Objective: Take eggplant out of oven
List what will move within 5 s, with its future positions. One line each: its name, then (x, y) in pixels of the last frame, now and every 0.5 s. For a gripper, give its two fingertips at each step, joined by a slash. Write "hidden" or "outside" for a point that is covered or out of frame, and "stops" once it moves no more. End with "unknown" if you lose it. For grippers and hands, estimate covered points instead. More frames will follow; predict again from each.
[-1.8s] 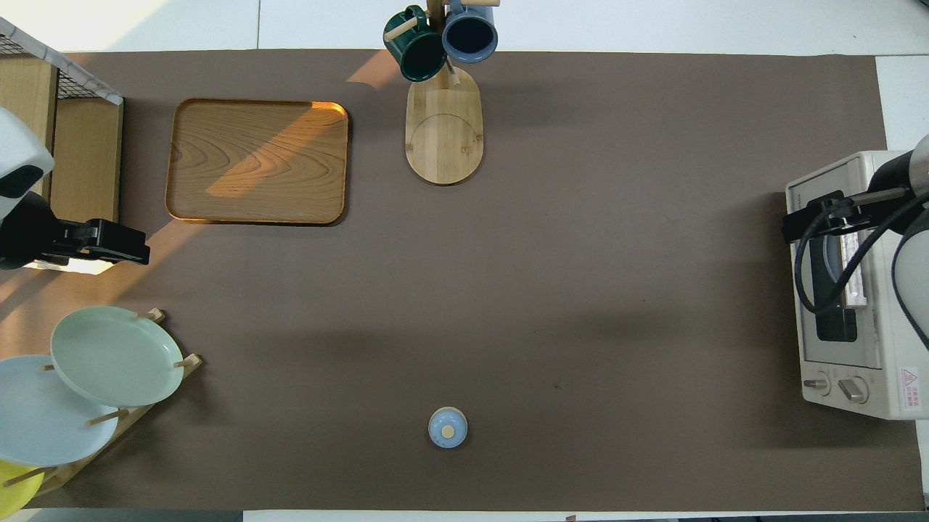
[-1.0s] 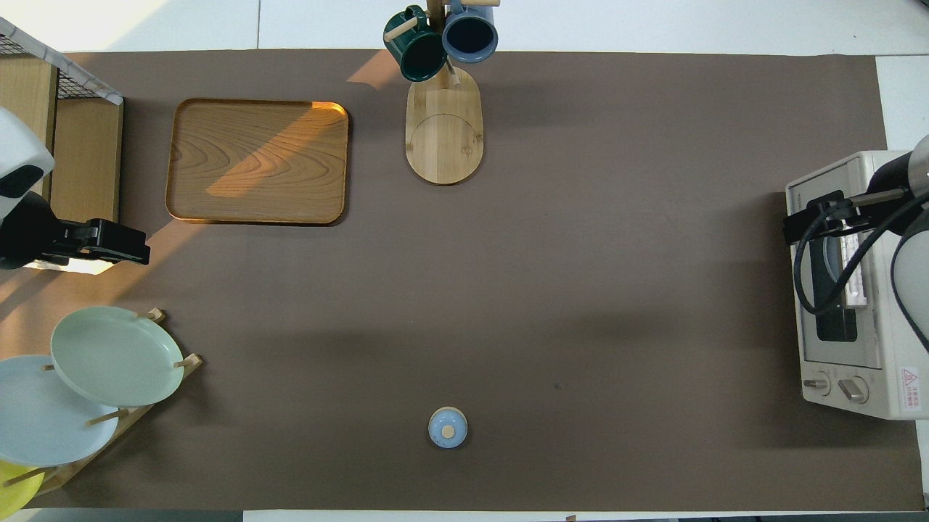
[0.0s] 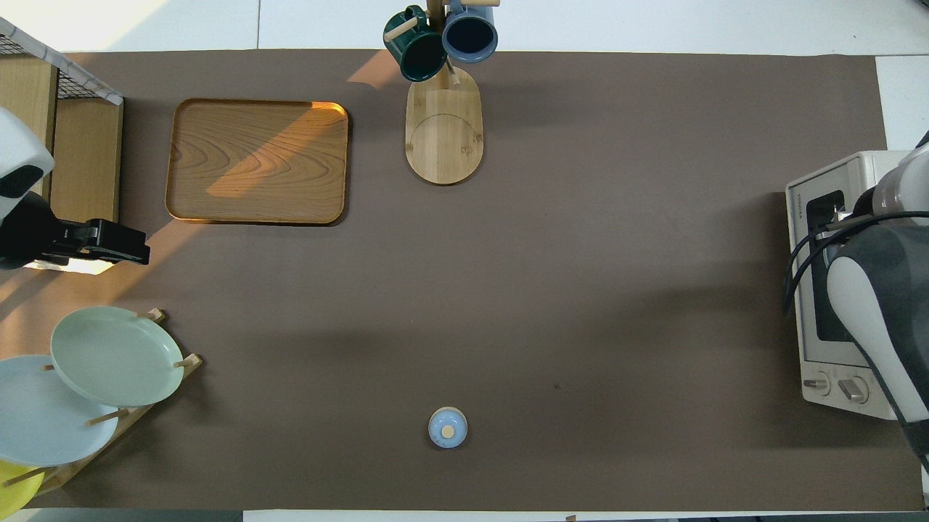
toaster oven door: (833, 267) (833, 267) (830, 267) (782, 268) (761, 270) (753, 272) stops
light blue plate: hidden hidden hidden hidden (829, 252) (829, 252) (829, 252) hidden hidden hidden (748, 250)
dark purple eggplant: hidden hidden hidden hidden hidden (830, 246) (830, 246) hidden hidden hidden (713, 251)
robot's right gripper: (838, 237)/(838, 237) (848, 247)/(848, 248) (843, 250)/(843, 250) (750, 254)/(749, 254) (710, 256)/(710, 256) (694, 260)/(694, 260) (674, 263)/(653, 263) (751, 254)/(692, 258) (788, 255)/(733, 263) (768, 264)/(750, 267) (723, 263)/(721, 264)

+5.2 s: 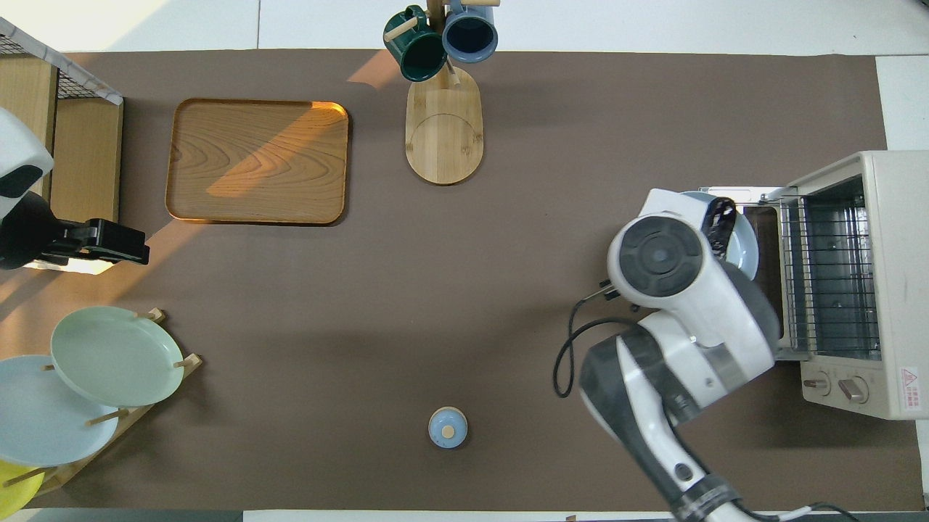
toaster oven door: (752, 273) (752, 273) (752, 273) (752, 273) (752, 273) (752, 273) (752, 273) (752, 273) (753, 272) (765, 270) (817, 265)
light blue plate: (700, 251) (537, 286) (464, 297) (444, 300) stops
dark purple eggplant: (713, 251) (552, 291) (481, 303) (451, 304) (443, 299) (443, 299) (443, 299) hidden hidden hidden (407, 260)
robot's left gripper: (139, 253)/(63, 255) (133, 252)/(57, 255) (113, 239)/(37, 245) (111, 230)/(34, 236) (129, 225)/(53, 228) (294, 246)/(231, 235) (441, 280)/(388, 261) (481, 308)/(433, 289) (477, 314)/(429, 296) (465, 309)/(439, 300) (421, 255)/(405, 252)
robot's right gripper: (645, 275)/(643, 276) (480, 300)/(479, 300) (413, 304)/(412, 304) (405, 291)/(390, 291) (495, 257)/(488, 259) (612, 257)/(612, 257) (665, 262)/(664, 262) (678, 265)/(677, 265) (695, 264)/(694, 264) (723, 254)/(722, 255) (787, 248)/(786, 249)

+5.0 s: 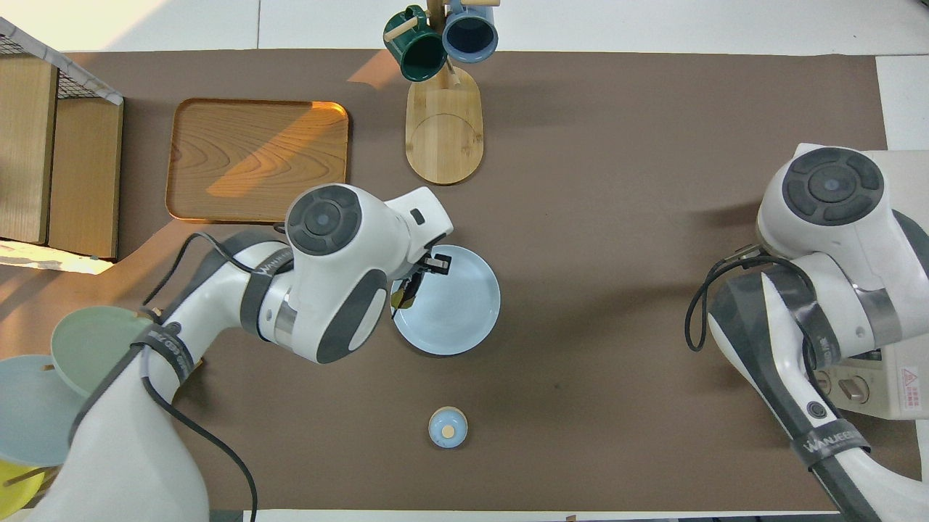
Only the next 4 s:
dark purple eggplant: (417, 267) (313, 191) (261, 161) (253, 159) stops
robot's left gripper: (428, 263)/(413, 260) (326, 188)/(310, 189) (269, 162)/(254, 165) (264, 160)/(250, 162) (264, 151)/(223, 156) (171, 147)/(109, 156) (127, 211)/(53, 220) (161, 250)/(91, 256) (152, 245)/(79, 252)
robot's right gripper: (783, 248)/(782, 249) (838, 248)/(837, 248) (872, 257)/(844, 262) (869, 243)/(797, 254) (830, 233)/(758, 246) (842, 239)/(770, 250) (859, 235)/(785, 245) (870, 232)/(794, 243) (875, 233)/(798, 242)

